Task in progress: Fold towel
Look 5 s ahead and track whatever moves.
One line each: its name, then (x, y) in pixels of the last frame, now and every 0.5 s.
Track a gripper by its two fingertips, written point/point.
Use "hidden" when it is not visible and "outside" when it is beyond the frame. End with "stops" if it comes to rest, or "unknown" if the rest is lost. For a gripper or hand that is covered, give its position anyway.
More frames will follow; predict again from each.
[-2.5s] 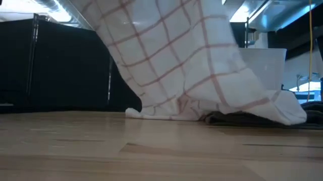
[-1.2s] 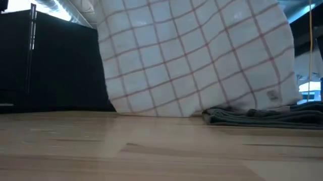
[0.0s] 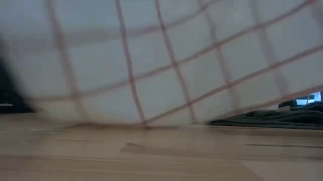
white towel with red checks: (164, 43) (161, 55) (111, 60) (119, 60) (116, 59) (150, 54) (154, 72) (146, 65) (153, 60) (154, 58) (118, 57)

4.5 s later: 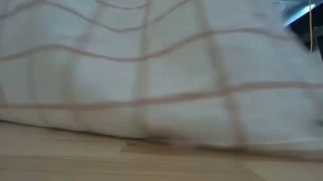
white towel with red checks: (154, 58) (118, 57) (147, 48) (144, 75) (122, 90) (112, 94) (107, 95) (106, 102) (106, 109) (106, 117) (106, 119)
left gripper: outside outside outside outside outside outside outside outside outside (22, 58)/(26, 57) (71, 24)/(75, 23)
right gripper: outside outside outside outside outside outside (163, 18)/(161, 16) (161, 31)/(159, 28) (159, 47)/(157, 44) (157, 63)/(155, 60) (182, 64)/(178, 61)

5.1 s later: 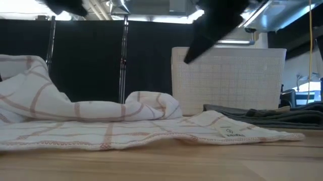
white towel with red checks: (106, 120) (106, 120) (126, 132) (129, 134) (129, 134) (129, 134) (129, 134) (129, 132) (134, 122) (137, 112) (134, 116)
left gripper: (83, 16)/(87, 14) (93, 68)/(96, 65) (93, 74)/(96, 72) (58, 68)/(63, 66) (41, 63)/(46, 62) (36, 64)/(42, 63) (38, 62)/(45, 62) (33, 68)/(37, 66) (52, 49)/(55, 47) (81, 12)/(84, 9) outside
right gripper: (188, 63)/(184, 61) (189, 128)/(184, 122) (227, 131)/(215, 128) (195, 92)/(190, 87) (175, 88)/(171, 81) (168, 89)/(165, 85) (173, 103)/(171, 100) (175, 85)/(172, 82) (186, 37)/(183, 34) (202, 20)/(199, 18) (205, 45)/(202, 43)

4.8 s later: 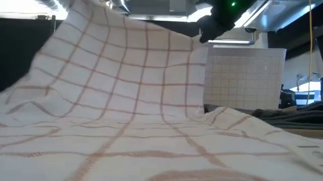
white towel with red checks: (134, 113) (134, 120) (134, 126) (134, 129) (134, 131) (134, 133) (134, 133) (135, 134) (136, 133) (139, 131) (135, 136)
left gripper: outside outside (22, 29)/(26, 26) (17, 42)/(21, 40) (12, 55)/(16, 53) (8, 66)/(12, 63) (9, 64)/(13, 62) (10, 63)/(14, 61) (11, 62)/(15, 60) stops
right gripper: (203, 43)/(200, 40) (209, 49)/(206, 47) (215, 58)/(211, 55) (215, 74)/(210, 71) (215, 89)/(208, 86) (217, 102)/(208, 99) (222, 101)/(212, 98) (227, 100)/(217, 97) (235, 95)/(224, 92) (247, 79)/(232, 75) (237, 73)/(207, 68)

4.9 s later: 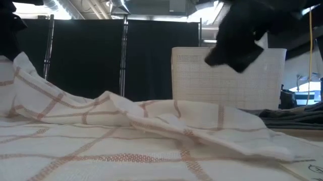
white towel with red checks: (135, 136) (135, 135) (135, 135) (136, 134) (140, 118) (143, 99) (141, 117) (141, 125) (141, 130) (142, 132) (143, 136)
left gripper: (12, 61)/(15, 59) (16, 56)/(20, 54) (16, 56)/(20, 54) (16, 56)/(20, 54) (16, 56)/(20, 54) (18, 58)/(22, 55) (21, 63)/(25, 61) (21, 62)/(25, 60) (21, 61)/(25, 59) outside outside
right gripper: (240, 72)/(209, 64) (226, 76)/(197, 84) (226, 122)/(201, 114) (225, 154)/(205, 133) (224, 88)/(217, 83) (262, 47)/(255, 42) (265, 79)/(258, 75) (242, 73)/(235, 68) (221, 73)/(212, 68) (205, 86)/(192, 81) (193, 114)/(181, 109)

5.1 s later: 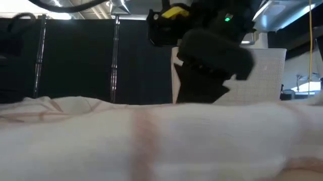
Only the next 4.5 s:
right gripper: (191, 120)/(179, 115) (174, 73)/(166, 64) (216, 115)/(200, 99) (227, 109)/(209, 104) (226, 128)/(213, 118) (224, 134)/(213, 123) (223, 135)/(211, 124) (236, 139)/(223, 133) (250, 146)/(234, 132) (248, 81)/(241, 77)

